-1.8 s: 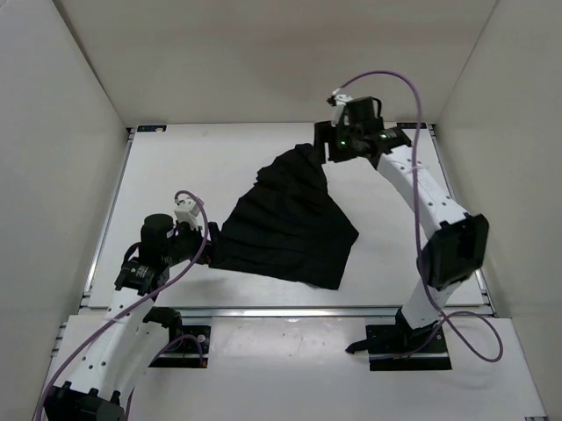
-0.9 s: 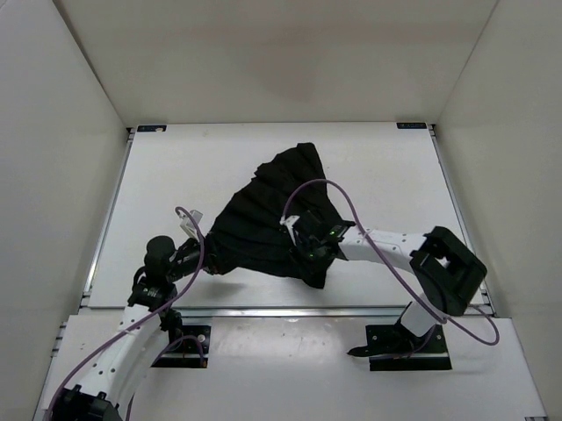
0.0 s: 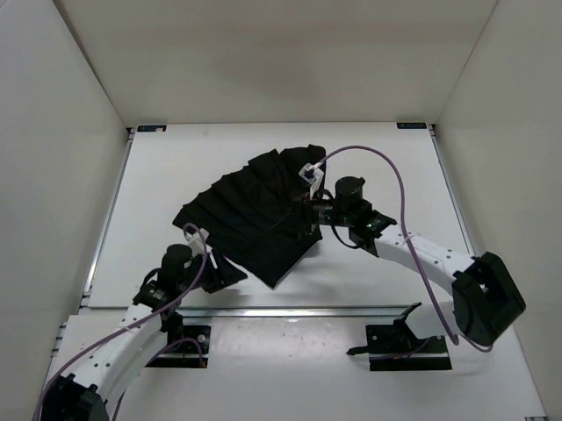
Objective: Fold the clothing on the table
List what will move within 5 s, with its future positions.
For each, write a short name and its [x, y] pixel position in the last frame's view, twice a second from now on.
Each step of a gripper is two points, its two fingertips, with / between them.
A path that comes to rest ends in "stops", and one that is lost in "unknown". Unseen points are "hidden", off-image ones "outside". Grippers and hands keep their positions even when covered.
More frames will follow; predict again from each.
black pleated skirt: [256, 213] [257, 211] [257, 210] [252, 210] [243, 212] [252, 199] [280, 170] [284, 149] [281, 136] [282, 176] [282, 196]
robot's left gripper: [237, 280]/[247, 275] [249, 290]/[262, 279] [276, 275]/[277, 275] [246, 226]/[246, 226] [227, 257]/[227, 257] [227, 271]/[227, 270] [219, 154]/[219, 154] [230, 118]/[230, 118] [229, 151]/[229, 151] [228, 263]/[243, 252] [230, 253]/[245, 243]
robot's right gripper: [272, 229]/[281, 219] [297, 223]/[310, 215] [312, 224]/[326, 215] [323, 223]/[329, 223] [309, 238]/[320, 239] [309, 248]/[310, 248] [357, 130]/[358, 130] [342, 104]/[343, 104] [346, 147]/[347, 147] [339, 223]/[349, 227] [340, 239]/[352, 243]

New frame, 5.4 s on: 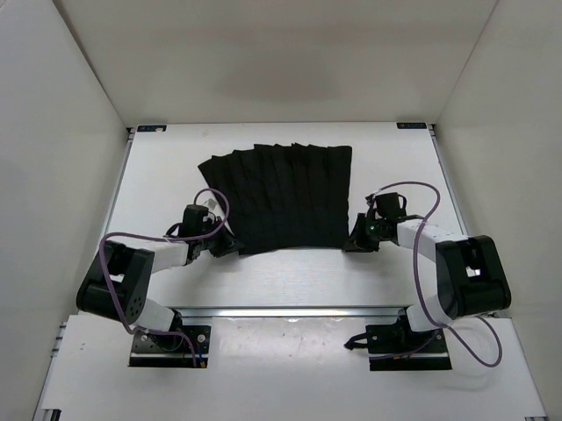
black pleated skirt: [282, 196] [280, 211] [288, 235] [287, 216] [275, 194] [274, 194] [274, 194] [274, 193] [275, 194] [272, 198] [269, 202]
robot's left gripper: [243, 246]/[243, 246] [234, 254]/[234, 254] [235, 260]/[235, 260] [235, 219]/[235, 219] [232, 183]/[235, 164] [241, 177]/[255, 166] [240, 186]/[256, 185] [247, 180]/[265, 183] [254, 181]/[254, 181] [220, 199]/[220, 199] [215, 216]/[215, 216]
robot's right gripper: [345, 248]/[345, 248] [349, 249]/[350, 249] [358, 273]/[359, 273] [353, 239]/[353, 240] [344, 167]/[350, 176] [338, 173]/[348, 178] [338, 176]/[349, 181] [338, 176]/[348, 181] [346, 179]/[356, 184] [333, 206]/[350, 201] [328, 249]/[335, 234]

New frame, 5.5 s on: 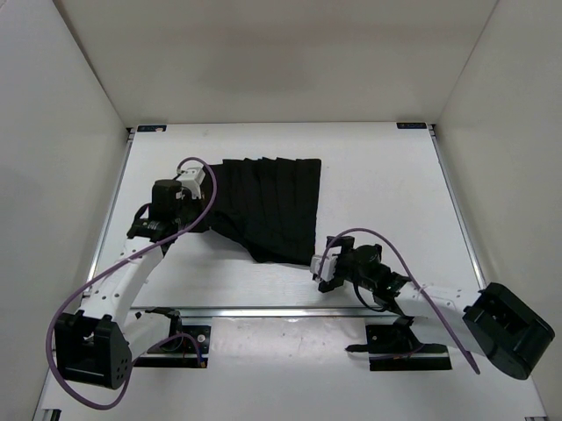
black pleated skirt: [266, 206] [266, 206] [263, 204] [266, 189] [262, 198] [276, 133] [281, 167] [285, 212] [288, 245] [290, 247] [295, 235]
robot's left gripper: [216, 219]/[216, 219] [217, 222]/[217, 222] [216, 220]/[216, 220] [197, 136]/[197, 136] [201, 114]/[201, 114] [205, 107]/[205, 107] [230, 220]/[230, 220] [226, 243]/[226, 243] [220, 221]/[220, 221] [226, 208]/[226, 208] [231, 198]/[235, 197]
robot's right gripper: [322, 266]/[327, 239] [312, 266]/[313, 241] [303, 243]/[303, 241] [339, 148]/[340, 146] [332, 126]/[333, 125] [341, 109]/[342, 108] [331, 237]/[332, 236] [354, 252]/[355, 251] [357, 240]/[358, 239] [353, 224]/[354, 224] [351, 206]/[352, 206]

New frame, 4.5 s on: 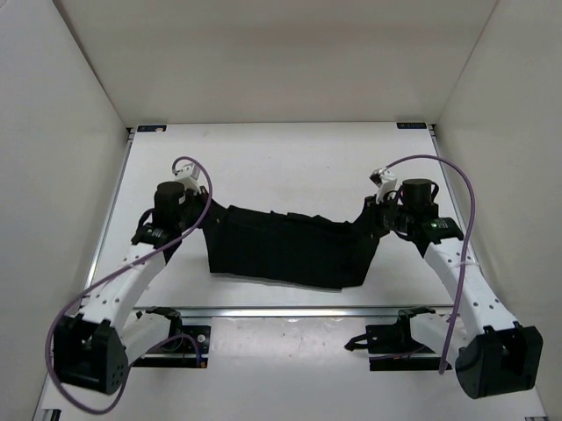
black pleated skirt: [290, 247] [295, 236] [297, 232] [297, 231] [297, 230] [305, 225] [310, 218] [302, 217] [296, 219] [290, 220] [286, 221]
robot's left gripper: [226, 210]/[226, 210] [232, 199]/[233, 199] [212, 186]/[227, 179] [213, 252]/[228, 243] [212, 251]/[227, 242] [228, 254]/[228, 254] [268, 244]/[268, 244] [266, 242]/[266, 242] [264, 244]/[264, 244] [256, 245]/[258, 244] [234, 236]/[246, 228]
robot's right gripper: [353, 226]/[353, 225] [352, 208]/[352, 208] [358, 178]/[369, 181] [363, 242]/[377, 253] [361, 259]/[361, 259] [362, 257]/[362, 257] [375, 200]/[375, 200] [290, 230]/[290, 230] [268, 218]/[268, 218] [255, 242]/[260, 240] [282, 198]/[293, 194]

